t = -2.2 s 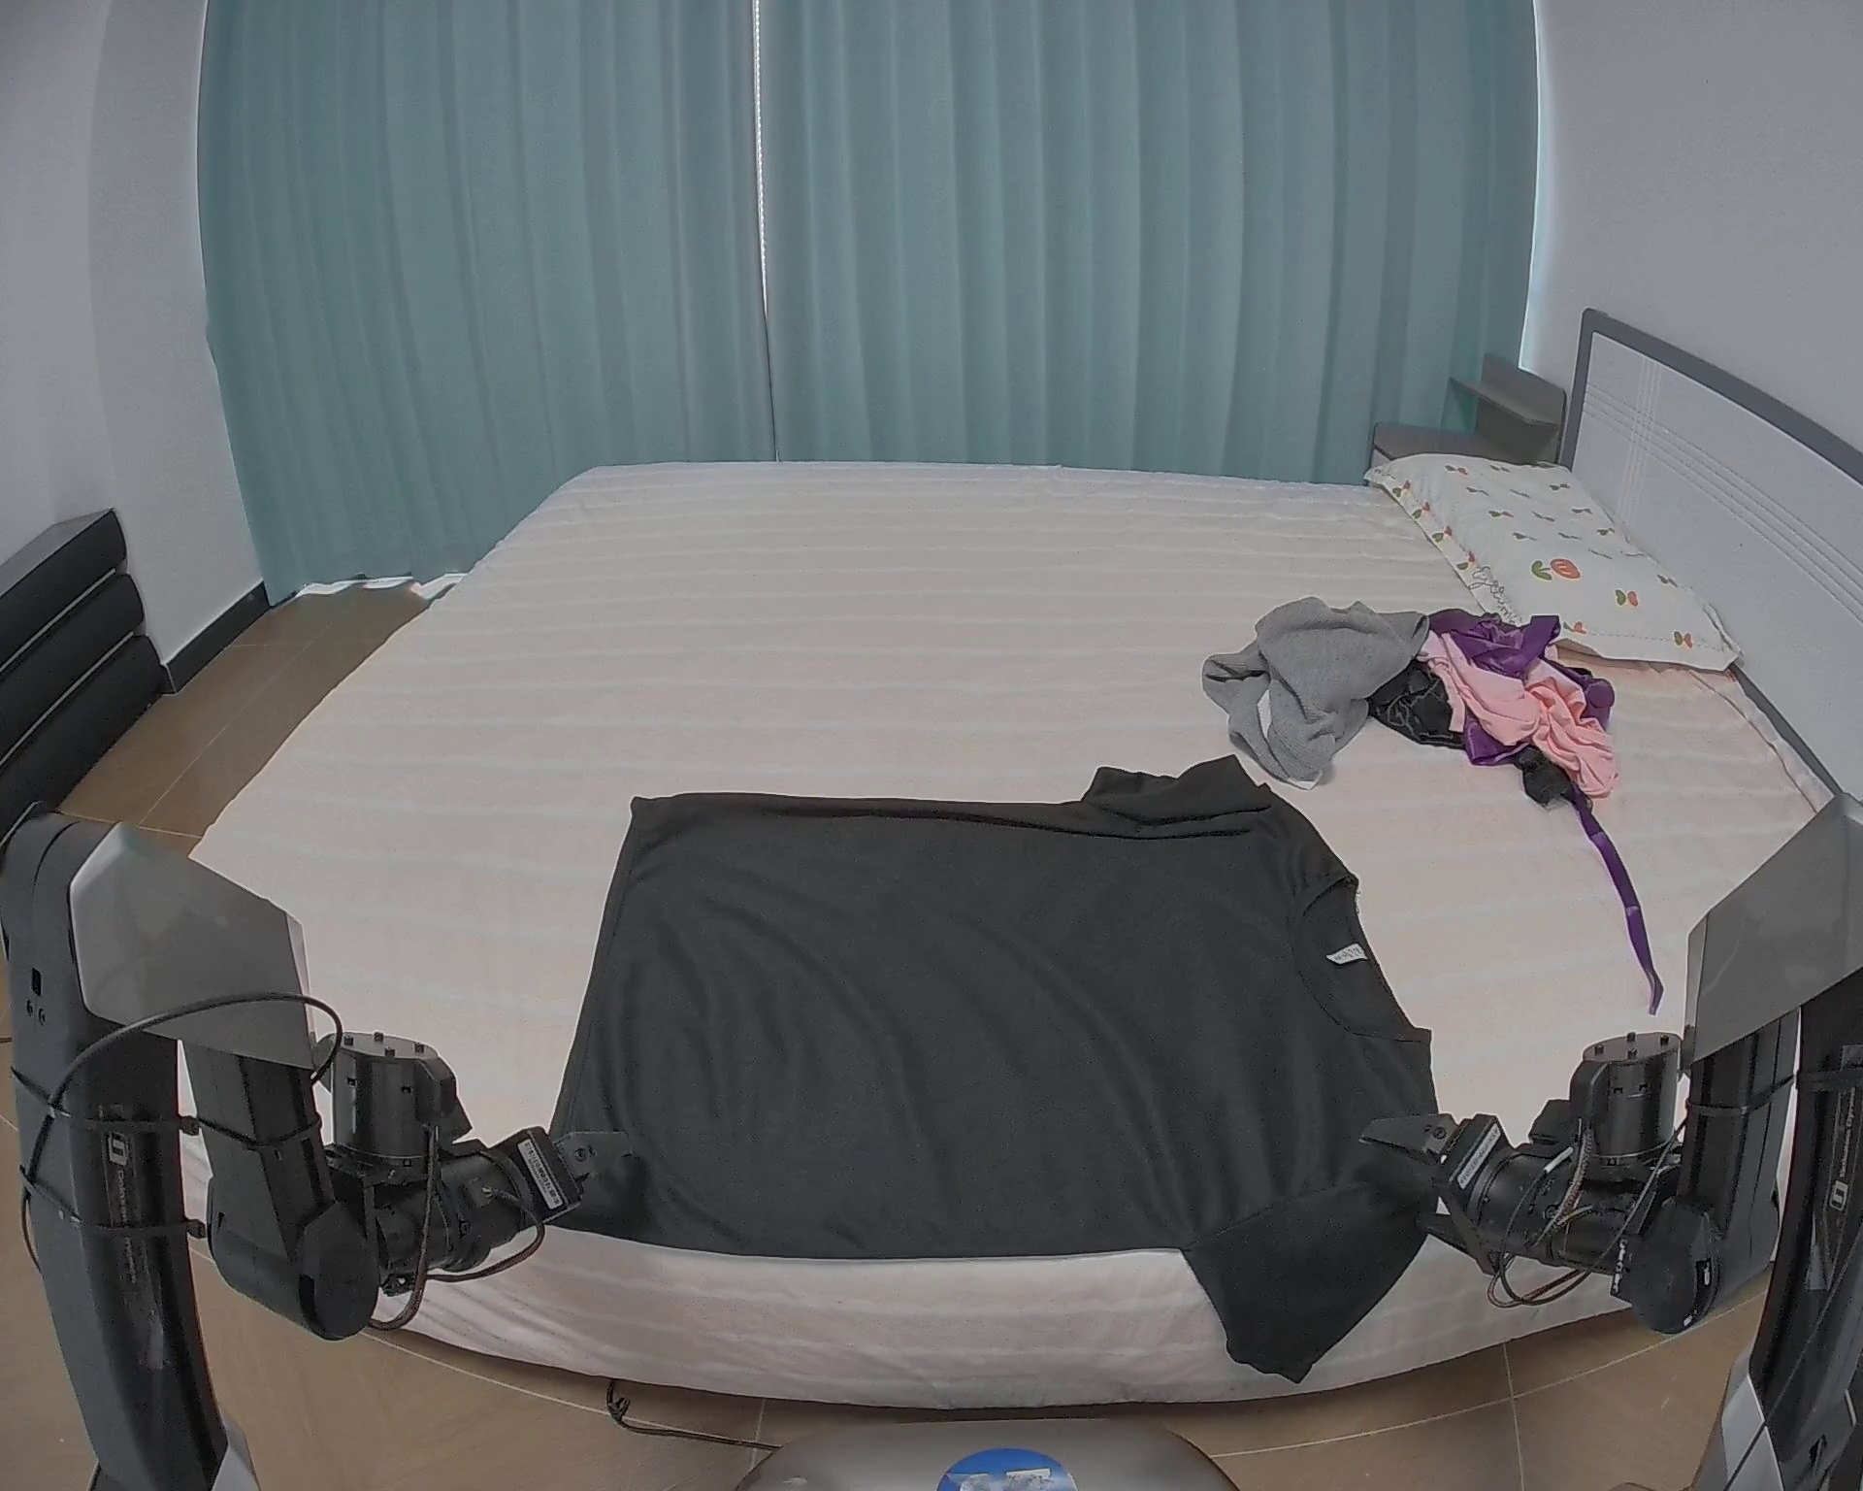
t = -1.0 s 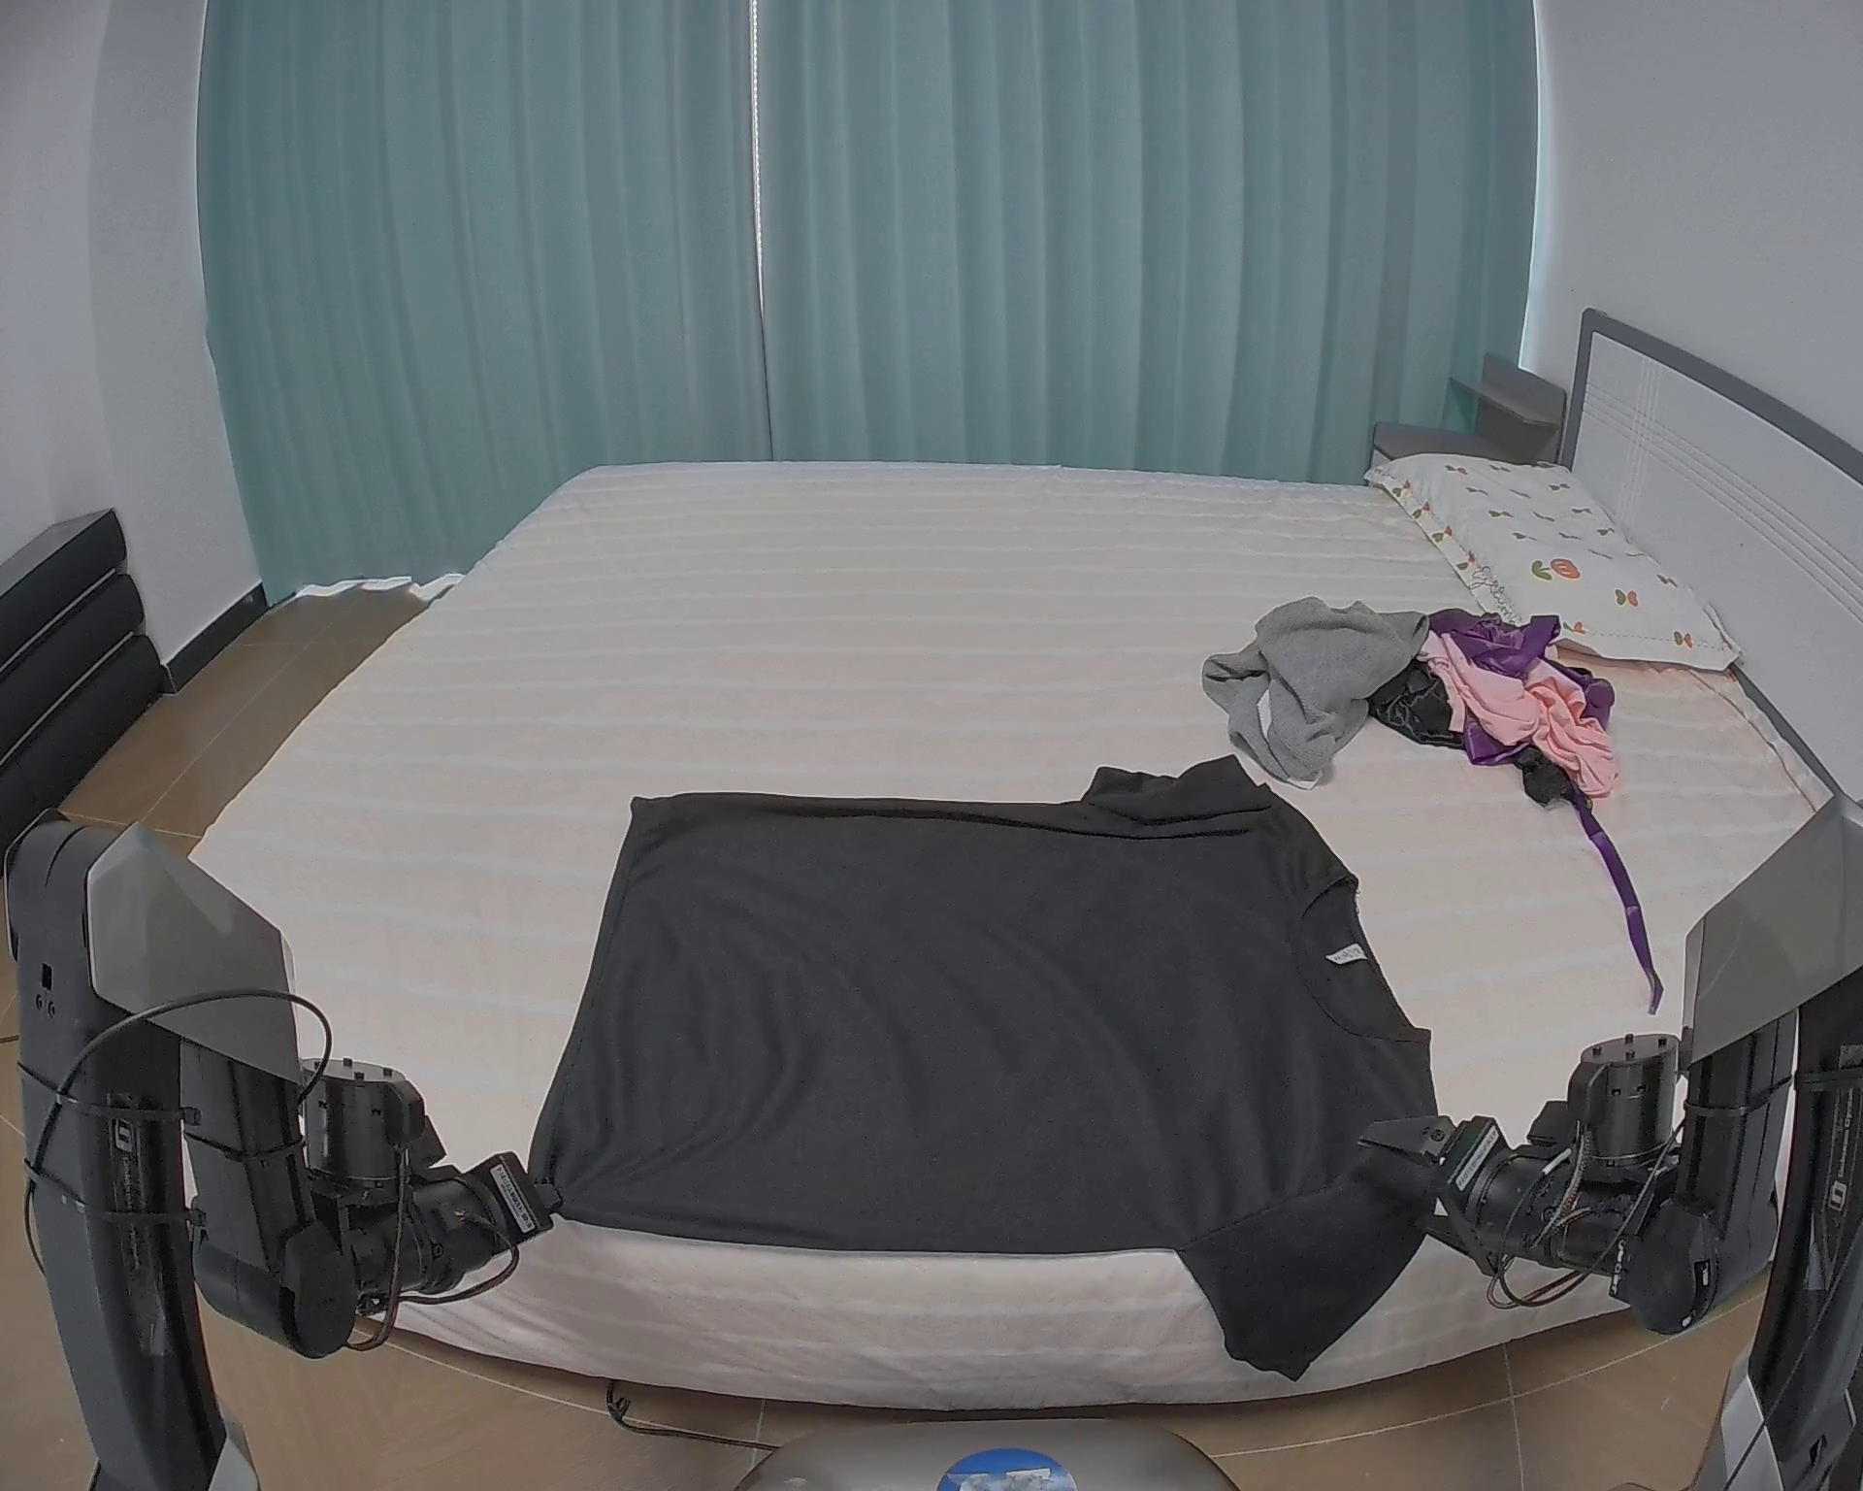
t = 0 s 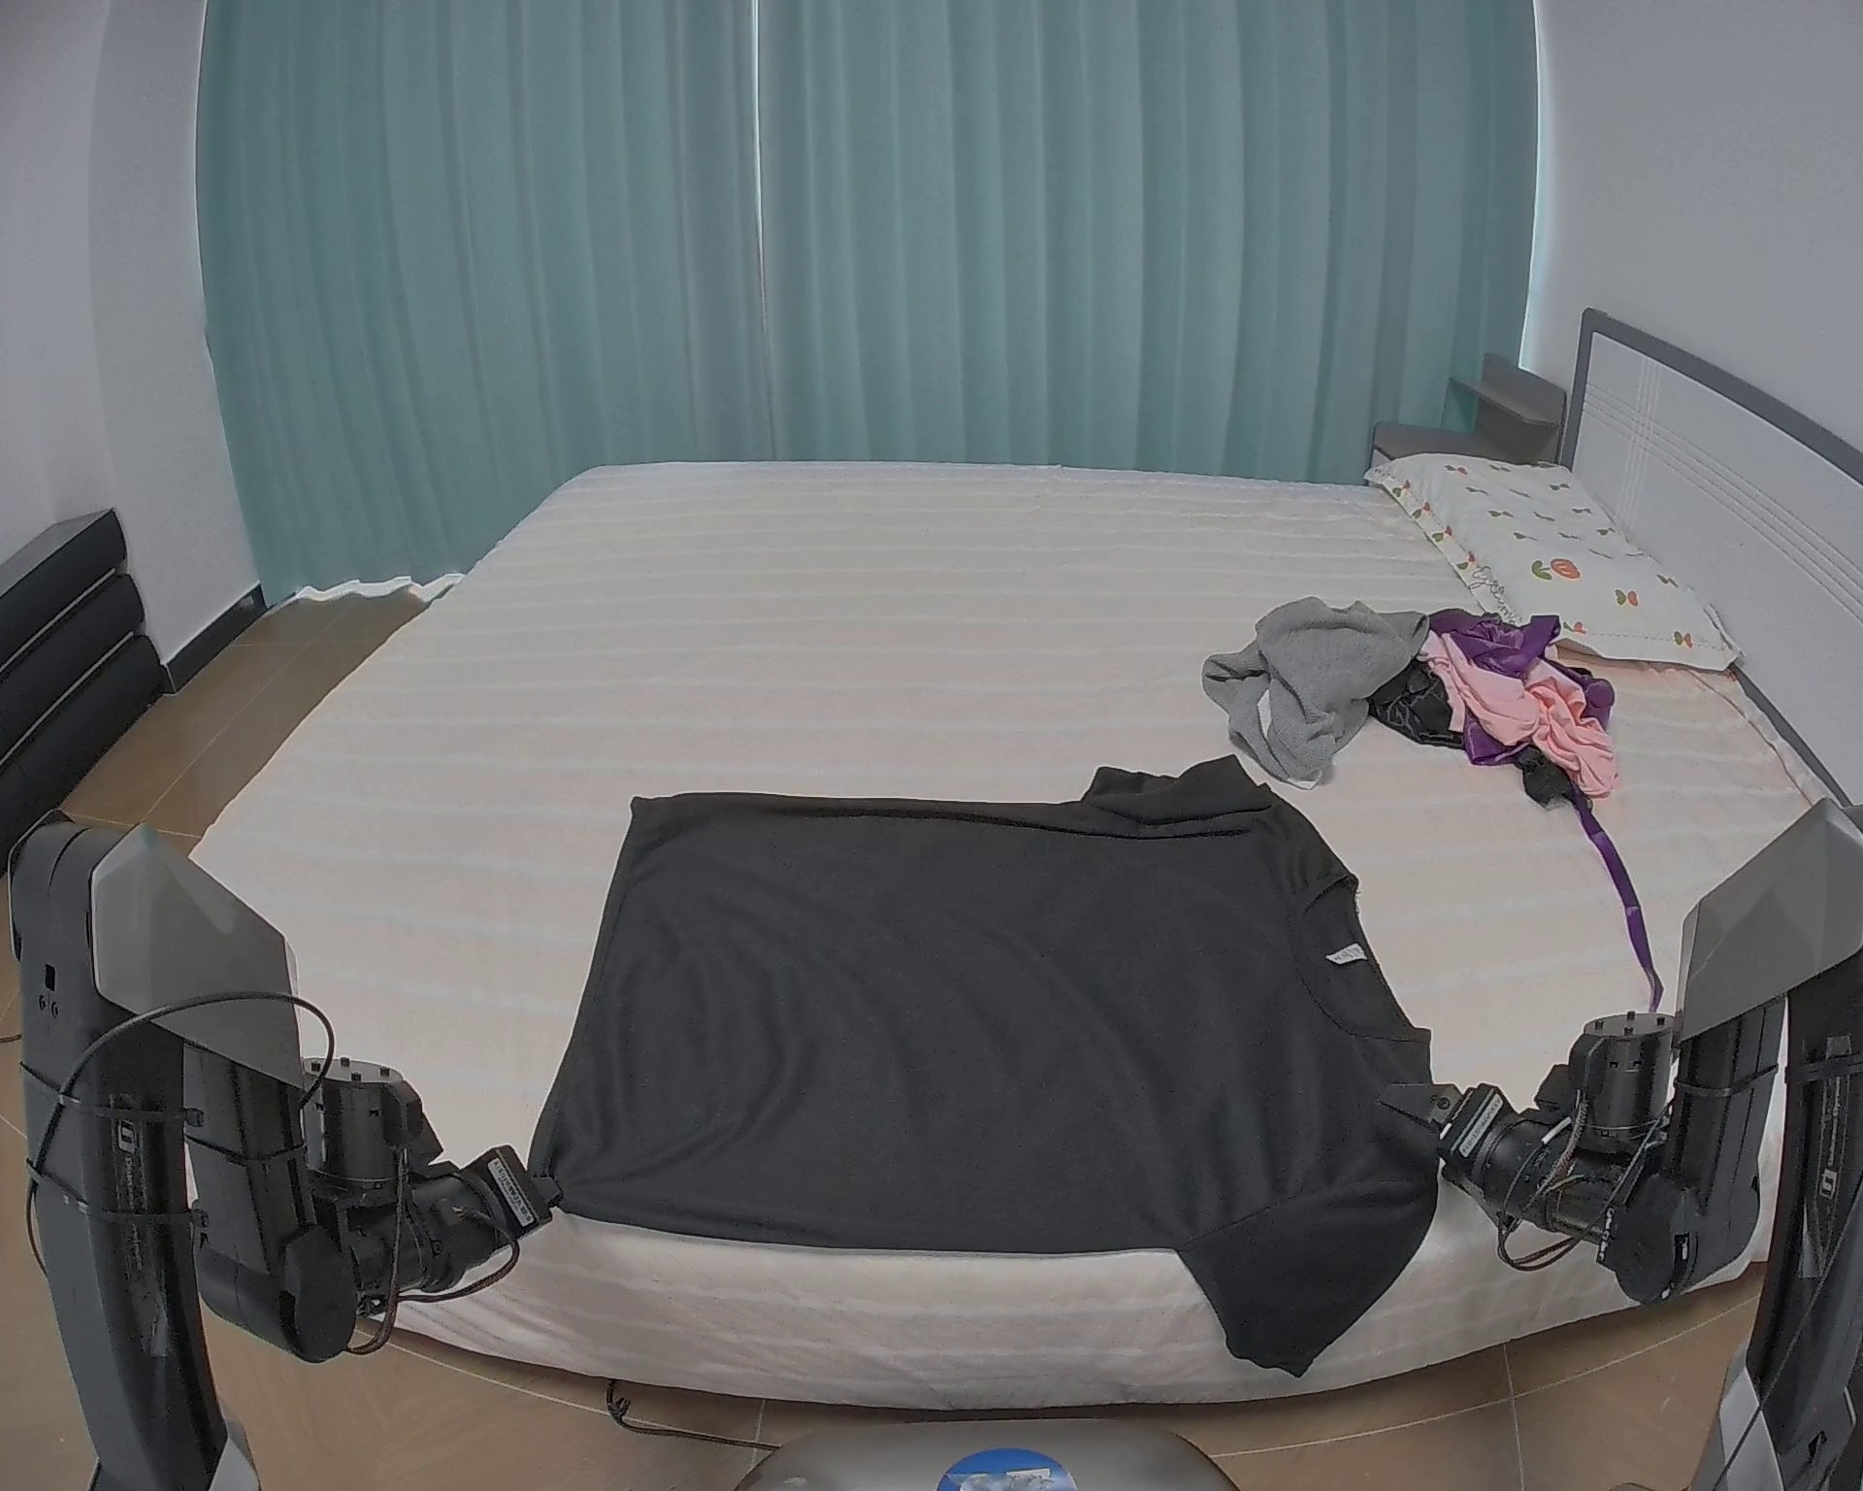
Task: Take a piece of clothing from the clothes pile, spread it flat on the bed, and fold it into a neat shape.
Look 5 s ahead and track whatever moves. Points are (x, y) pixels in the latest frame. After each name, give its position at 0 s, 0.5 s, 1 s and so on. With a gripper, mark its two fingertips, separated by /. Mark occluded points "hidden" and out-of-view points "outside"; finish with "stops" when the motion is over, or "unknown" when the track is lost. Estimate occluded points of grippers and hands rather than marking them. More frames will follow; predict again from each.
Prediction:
black T-shirt: (998, 1034) (995, 1026) (992, 1018) (990, 1013) (990, 1013) (990, 1013) (990, 1013) (993, 1017) (996, 1025) (1001, 1048) (1010, 1072)
robot's left gripper: (545, 1192)/(551, 1189) (546, 1191)/(552, 1187) (547, 1187)/(552, 1183) (548, 1186)/(553, 1183) (547, 1188)/(553, 1184) (548, 1188)/(554, 1184) (548, 1188)/(554, 1185) (544, 1191)/(550, 1187) (534, 1202)/(539, 1198) (521, 1230)/(526, 1227) (519, 1250)/(525, 1248)
robot's right gripper: (1388, 1101)/(1447, 1172) (1402, 1082)/(1406, 1086) (1397, 1025)/(1402, 1031) (1395, 1028)/(1444, 1100) (1369, 1150)/(1428, 1197) (1332, 1142)/(1393, 1186) (1336, 1143)/(1383, 1174) (1390, 1177)/(1393, 1179) (1428, 1214)/(1430, 1216) (1441, 1277)/(1444, 1278) (1464, 1315)/(1467, 1315)

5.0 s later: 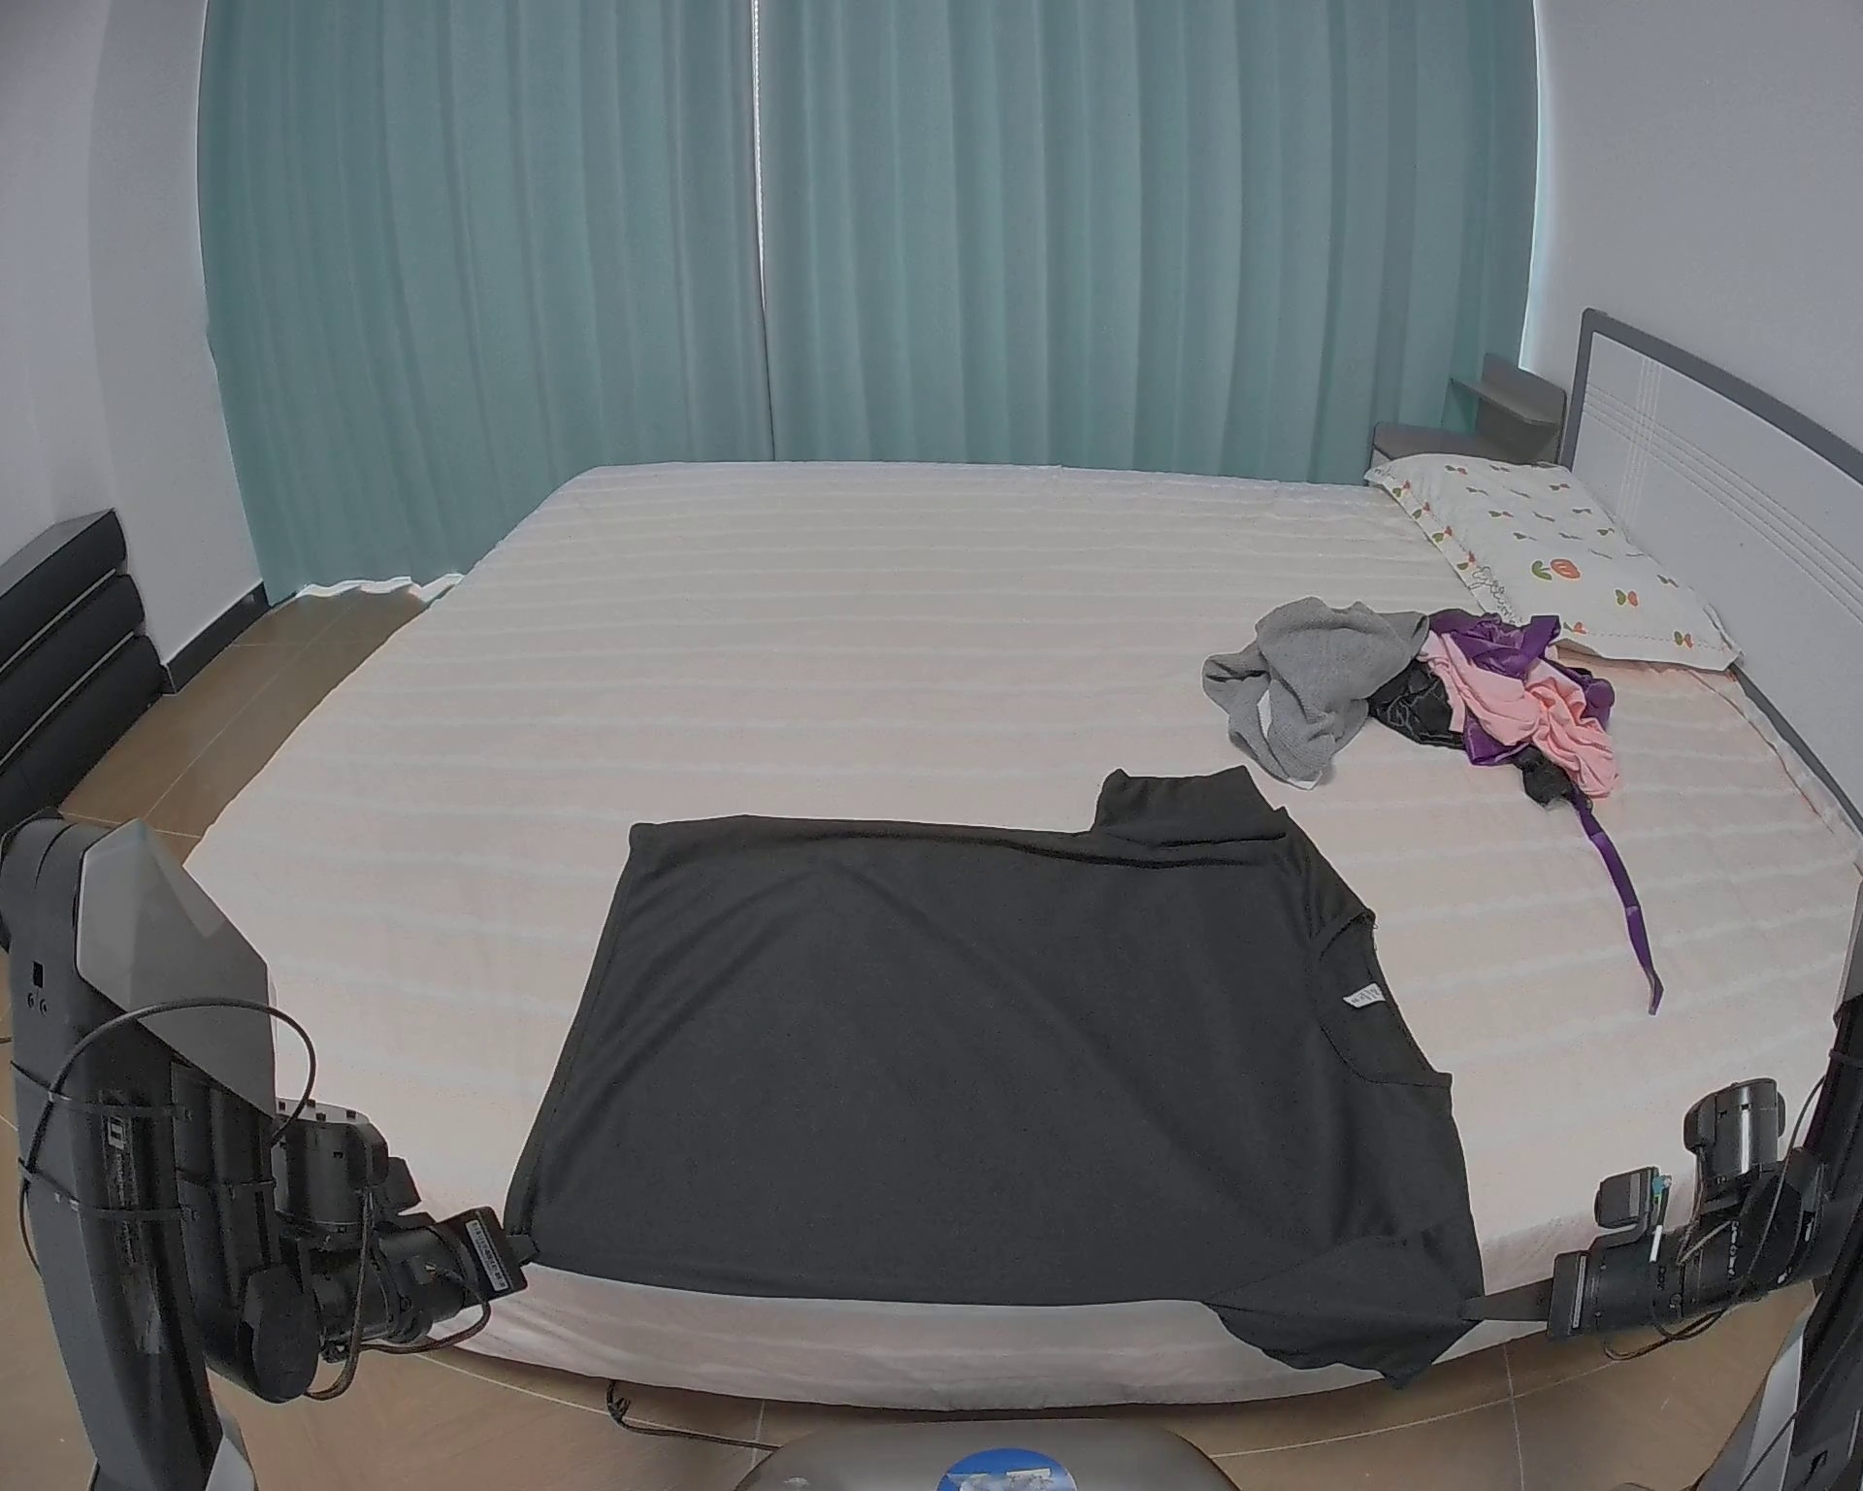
black T-shirt: (1010, 1072) (1010, 1104) (1012, 1130) (1017, 1119) (1010, 1062) (1005, 1045) stops
robot's left gripper: (519, 1250)/(525, 1248) (514, 1326)/(521, 1325) (501, 1375)/(508, 1375) (494, 1273)/(501, 1271) (486, 1120)/(492, 1117) (502, 1083)/(508, 1079) (516, 1080)/(522, 1076) (507, 1094)/(513, 1090) (518, 1073)/(524, 1069) (545, 1057)/(550, 1053) (517, 1100)/(602, 1030)
robot's right gripper: (1464, 1315)/(1467, 1315) (1481, 1330)/(1484, 1329) (1495, 1350)/(1498, 1349) (1509, 1299)/(1512, 1299) (1507, 1139)/(1510, 1141) (1500, 1098)/(1503, 1101) (1488, 1086)/(1492, 1088) (1478, 1074)/(1482, 1076) (1462, 1059)/(1465, 1061) (1409, 1038)/(1413, 1041) (1362, 1025)/(1420, 1075)

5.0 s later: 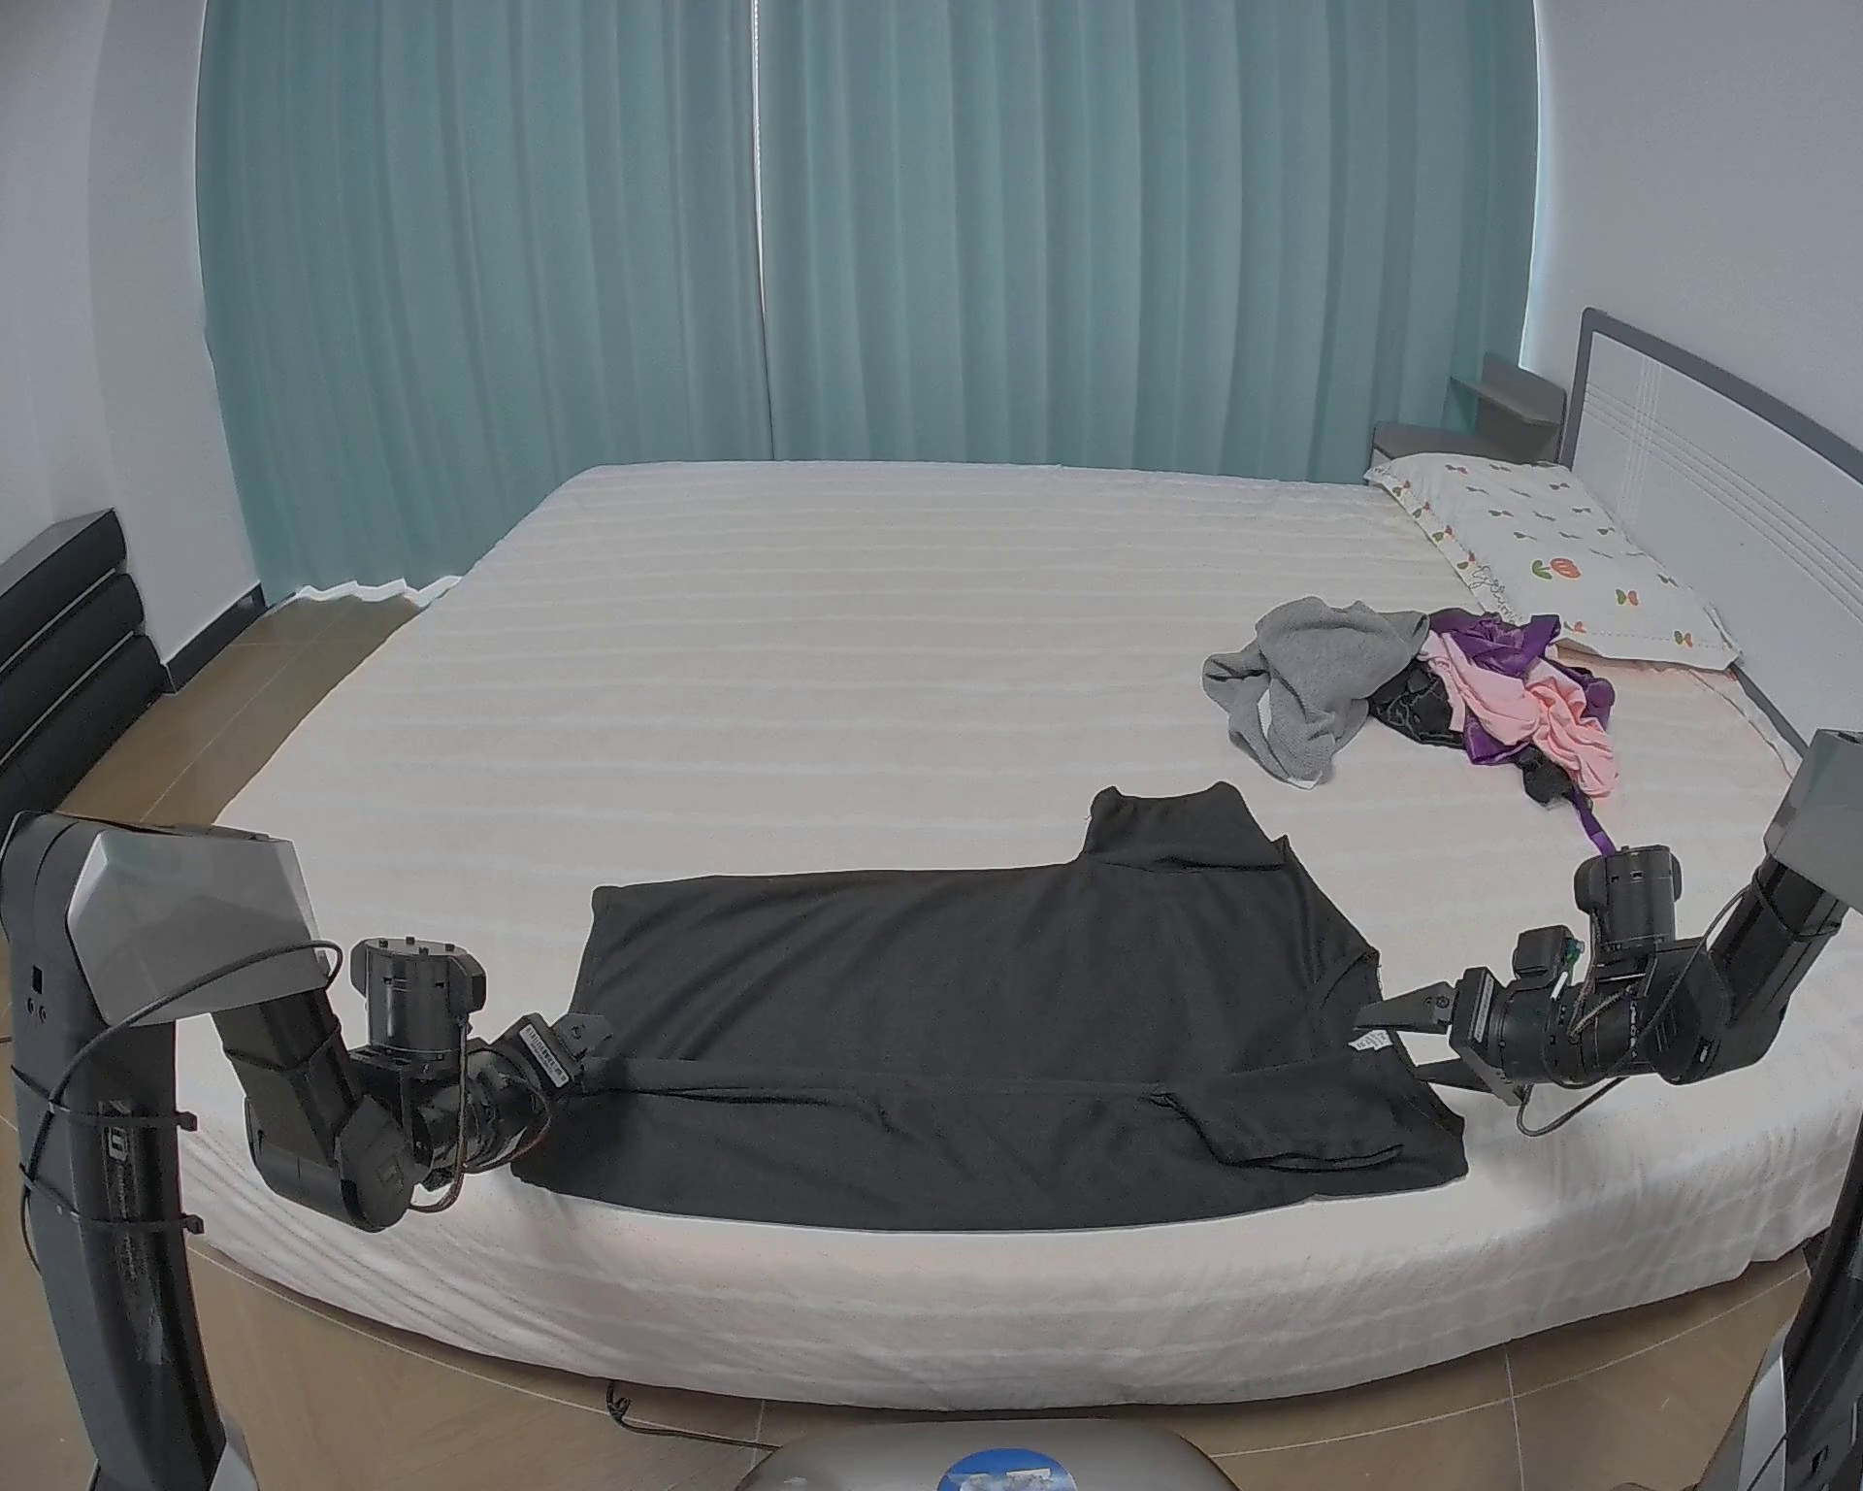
black T-shirt: (1001, 1045) (1001, 1045) (1002, 1056) (1005, 1081) (1007, 1107) stops
robot's left gripper: (517, 1100)/(602, 1030) (469, 1089)/(546, 1007) (469, 1090)/(543, 1004) (496, 1108)/(569, 1023) (543, 1183)/(624, 1102) (559, 1135)/(639, 1049) (506, 1057)/(553, 949) (533, 1119)/(601, 1028) (544, 1126)/(618, 1038) (571, 1092)/(575, 1086) (544, 1083)/(549, 1078)
robot's right gripper: (1362, 1025)/(1420, 1075) (1371, 1031)/(1428, 1098) (1372, 1037)/(1429, 1104) (1370, 1042)/(1428, 1107) (1361, 1053)/(1421, 1117) (1351, 1058)/(1412, 1121) (1351, 1064)/(1412, 1127) (1352, 1066)/(1413, 1129) (1352, 1067)/(1413, 1130) (1347, 1061)/(1409, 1122) (1332, 1042)/(1394, 1092)

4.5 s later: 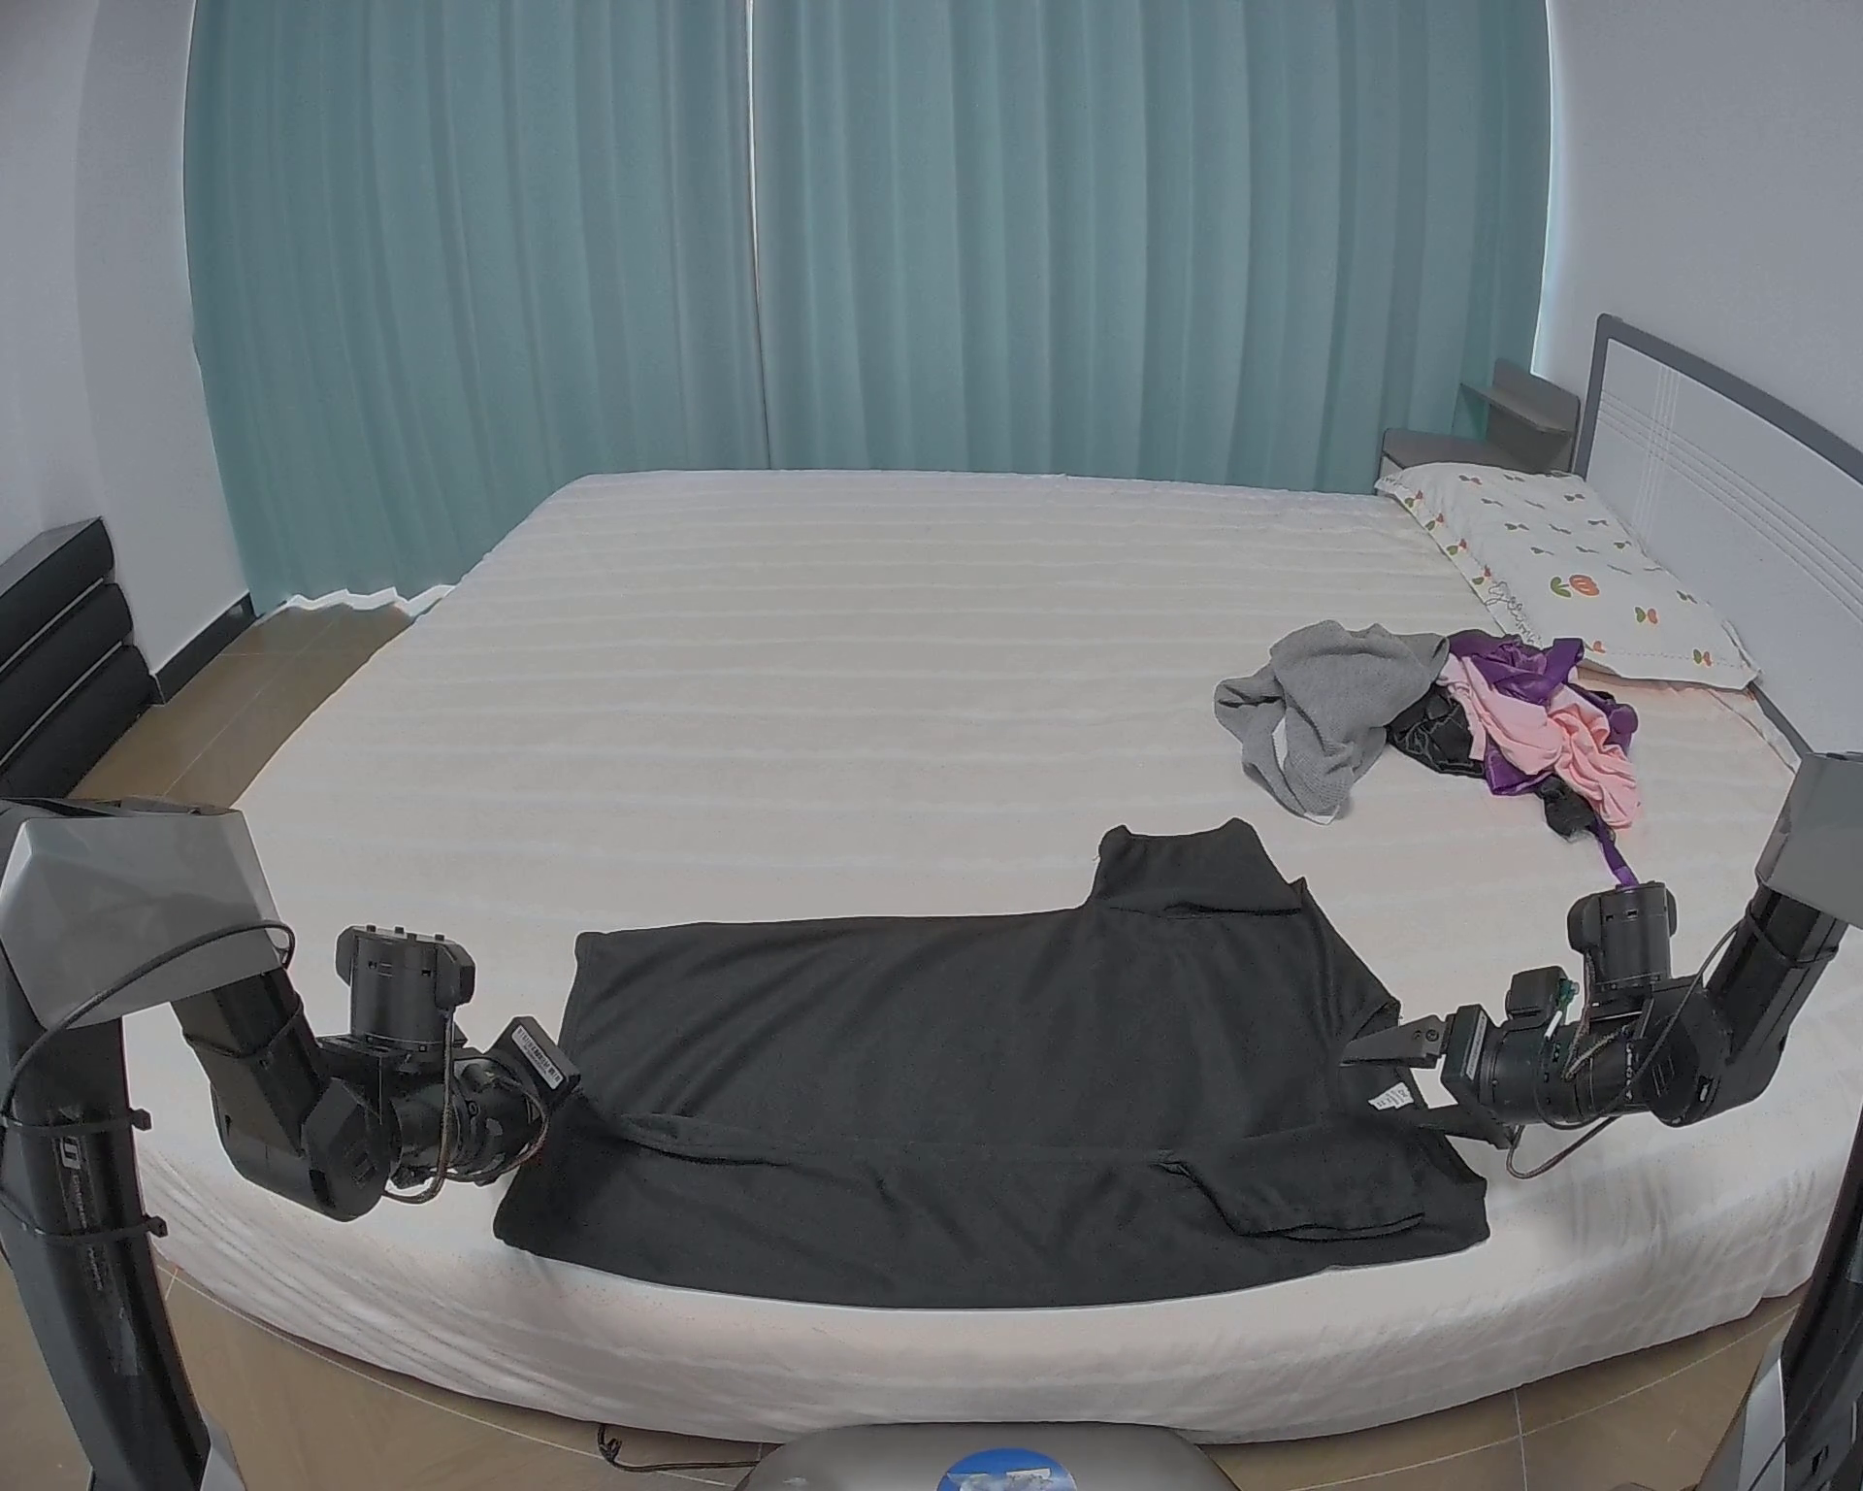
robot's left gripper: (571, 1092)/(575, 1086) (544, 1083)/(549, 1078) (544, 1085)/(548, 1080) (544, 1085)/(549, 1080) (539, 1083)/(543, 1078) (518, 1082)/(523, 1077) (526, 1120)/(615, 1050) (548, 1059)/(647, 1046) (565, 1067)/(658, 1068) (579, 1088)/(654, 1089) (593, 1092)/(598, 1092)
robot's right gripper: (1347, 1061)/(1409, 1122) (1332, 1042)/(1394, 1092) (1335, 1082)/(1401, 1120) (1354, 1120)/(1384, 1133) (1395, 1126)/(1399, 1128) (1438, 1122)/(1441, 1124) (1429, 1108)/(1432, 1110) (1417, 1123)/(1420, 1125) stops

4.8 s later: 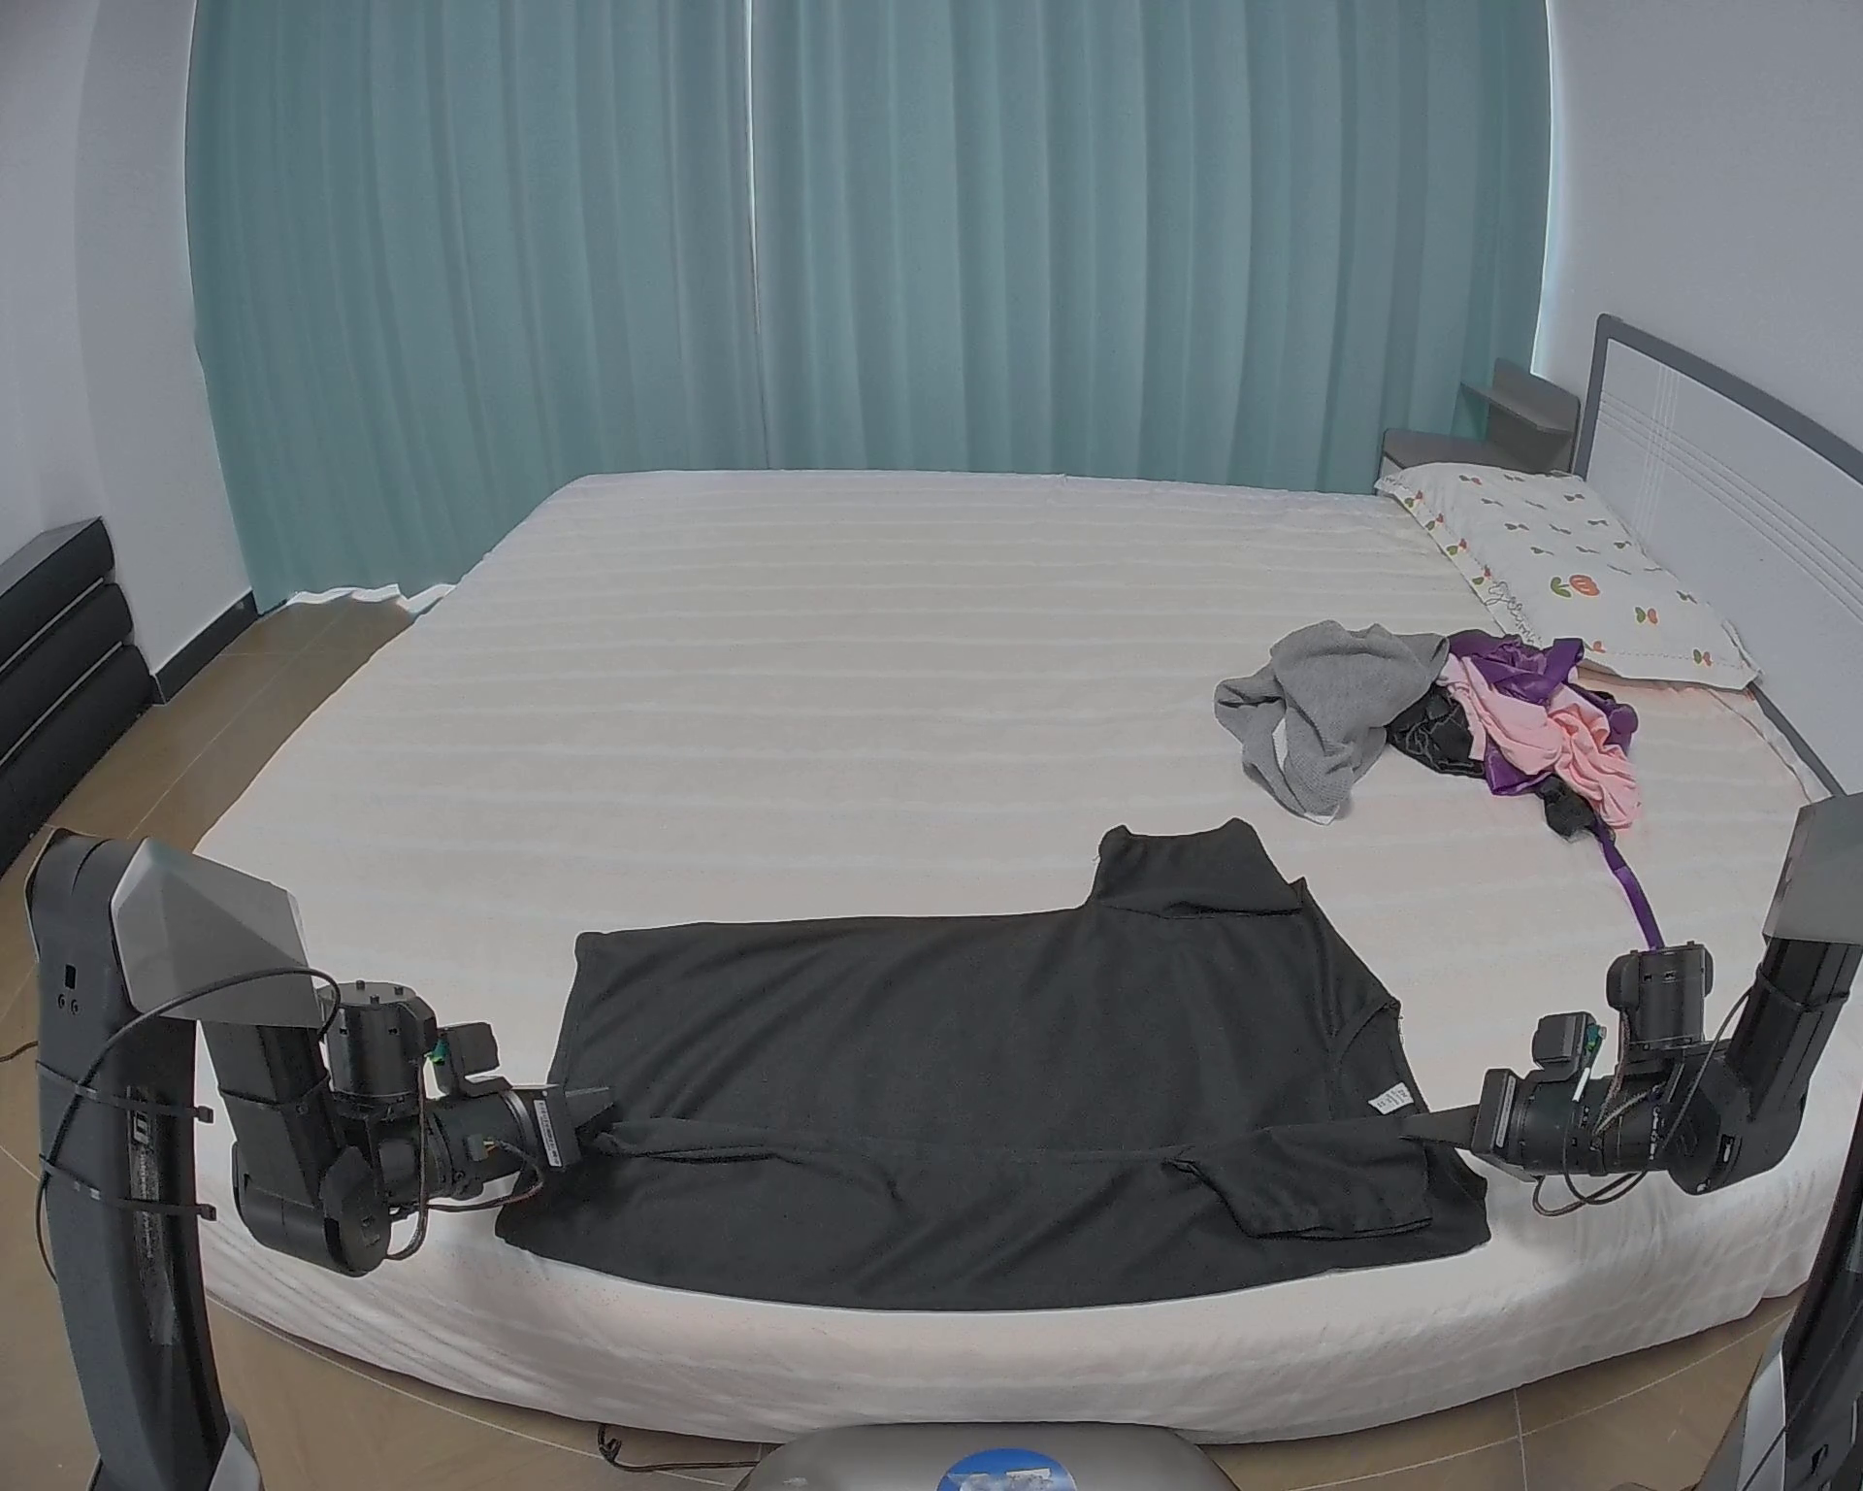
robot's left gripper: (601, 1097)/(606, 1097) (582, 1085)/(587, 1084) (540, 1080)/(545, 1078) (494, 1101)/(499, 1099) (472, 1130)/(477, 1129) (464, 1153)/(469, 1151) (459, 1192)/(465, 1191) (463, 1229)/(469, 1227) (479, 1155)/(484, 1152) (510, 1125)/(514, 1122) (523, 1122)/(528, 1118)
robot's right gripper: (1406, 1132)/(1409, 1133) (1409, 1122)/(1413, 1124) (1430, 1111)/(1433, 1113) (1459, 1128)/(1462, 1130) (1491, 1136)/(1494, 1138) (1509, 1133)/(1512, 1135) (1516, 1157)/(1519, 1158) (1515, 1177)/(1518, 1179) (1484, 1112)/(1487, 1113) (1441, 1085)/(1445, 1087) (1419, 1070)/(1422, 1072)

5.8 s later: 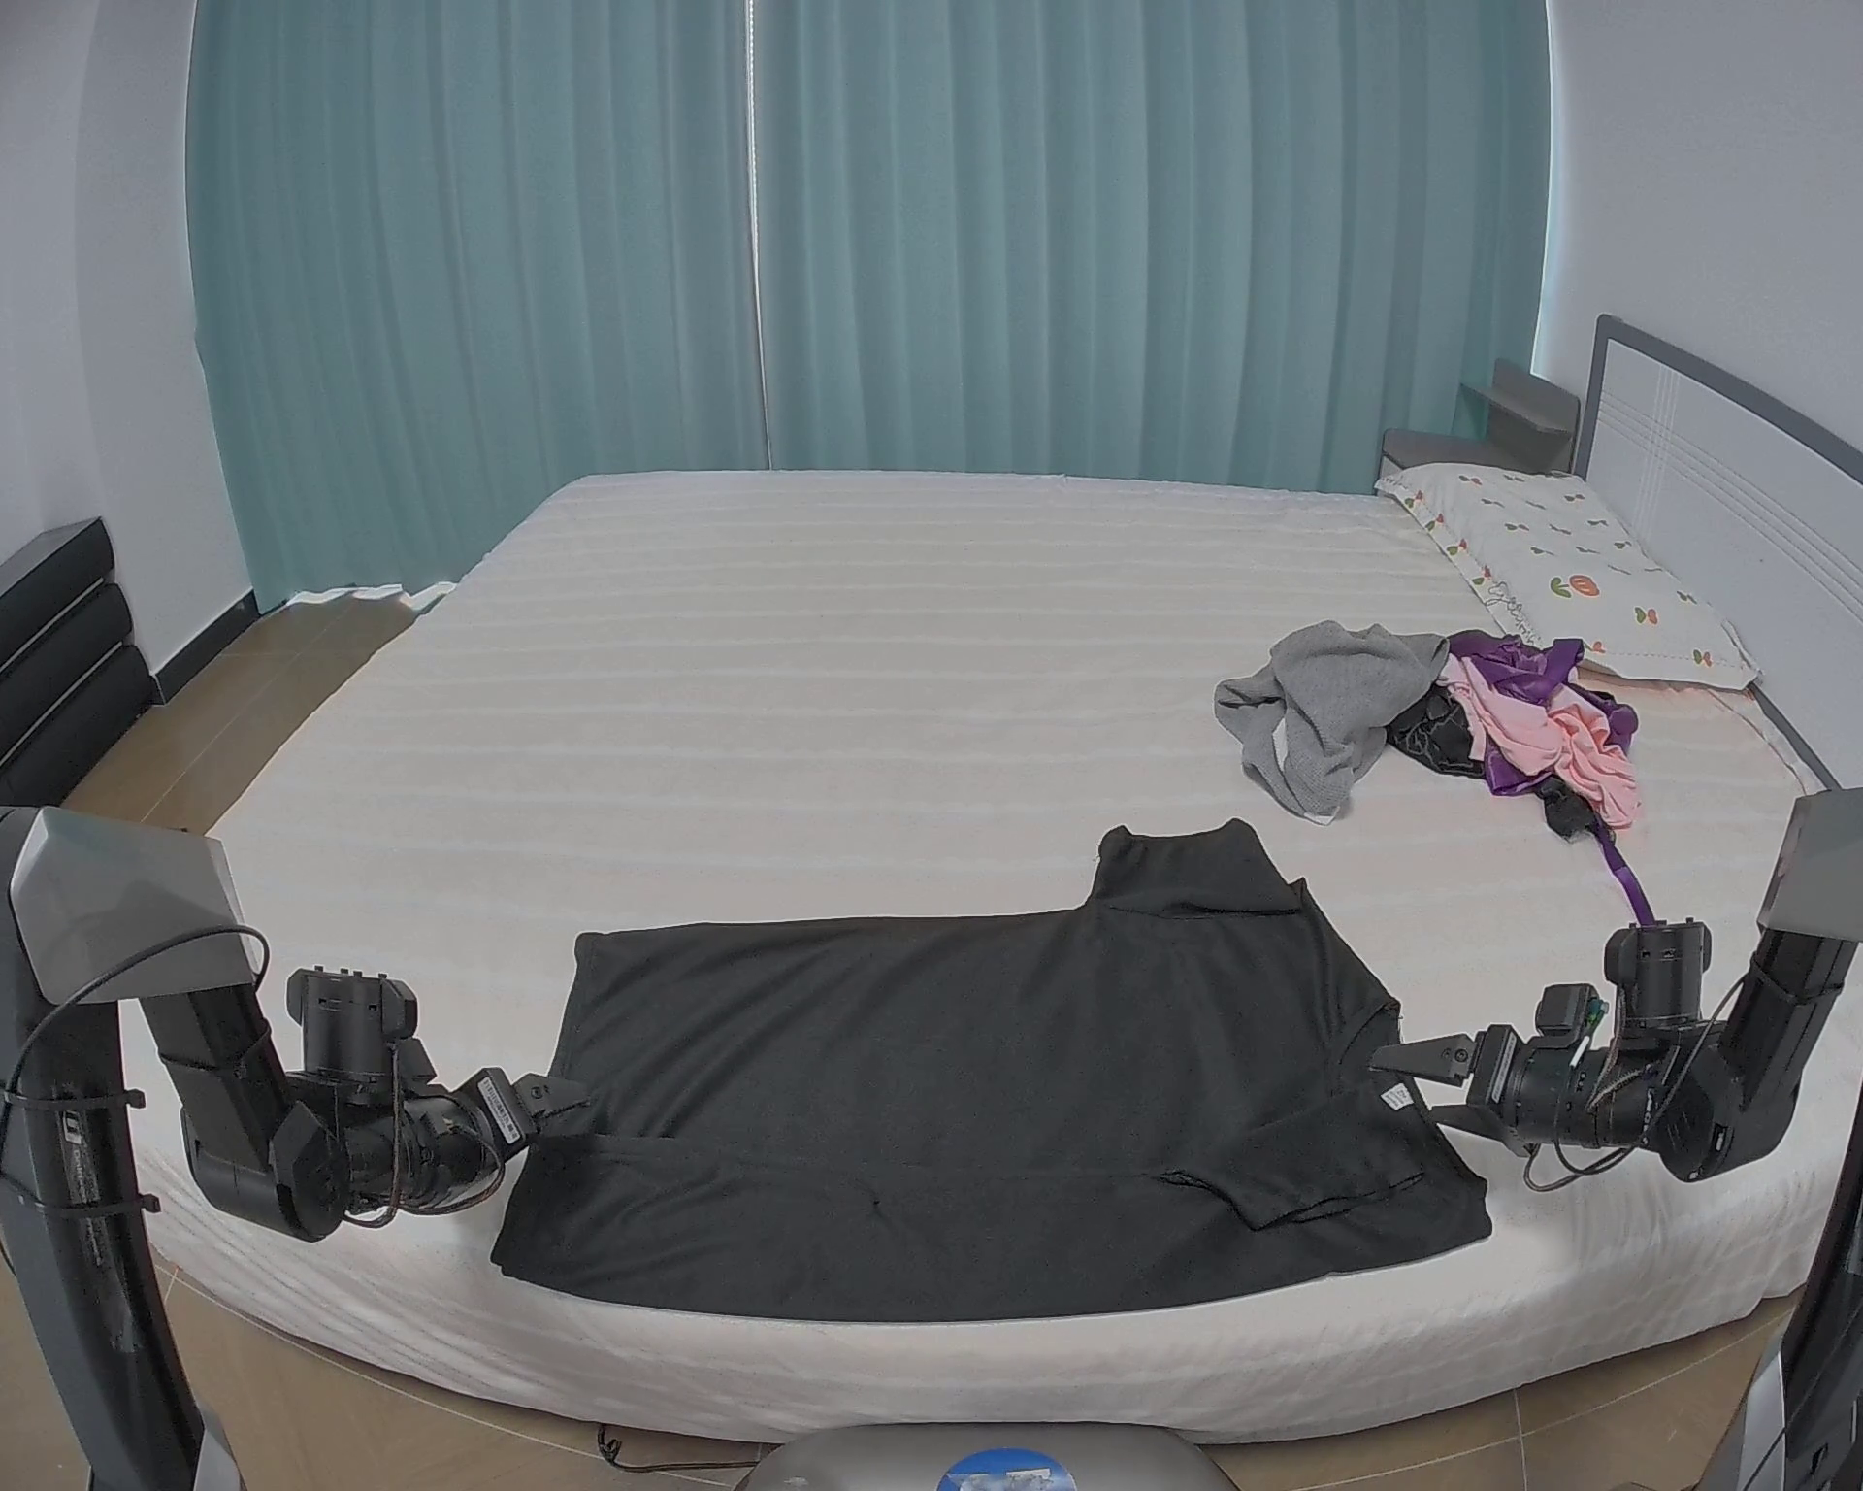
black T-shirt: (1004, 1112) (1004, 1112) (1004, 1088) (1004, 1063) stops
robot's left gripper: (494, 1160)/(579, 1099) (480, 1226)/(557, 1151) (479, 1242)/(554, 1162) stops
robot's right gripper: (1376, 1064)/(1433, 1115) (1361, 1097)/(1422, 1154) (1313, 1123)/(1368, 1203) (1293, 1085)/(1346, 1167) (1287, 1083)/(1341, 1163) (1283, 1075)/(1339, 1155) (1310, 1129)/(1313, 1134) (1333, 1143)/(1336, 1148) (1324, 1171)/(1338, 1189) (1365, 1077)/(1419, 1161) (1365, 1076)/(1419, 1151)

